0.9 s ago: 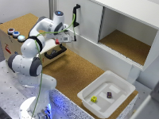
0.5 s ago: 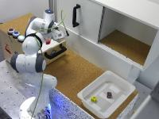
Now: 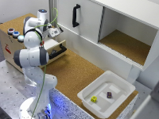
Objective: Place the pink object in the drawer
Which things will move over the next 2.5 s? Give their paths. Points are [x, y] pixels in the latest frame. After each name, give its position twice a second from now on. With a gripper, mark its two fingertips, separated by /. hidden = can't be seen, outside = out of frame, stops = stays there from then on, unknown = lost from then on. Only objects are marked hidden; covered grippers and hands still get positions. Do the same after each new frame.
pink cube: [42, 43] hidden hidden [43, 47] stops
gripper: [44, 39]/[41, 41] [44, 41]/[42, 42] [46, 39]/[42, 41] [45, 33]/[38, 36] [41, 28]/[33, 32] [37, 27]/[30, 31]

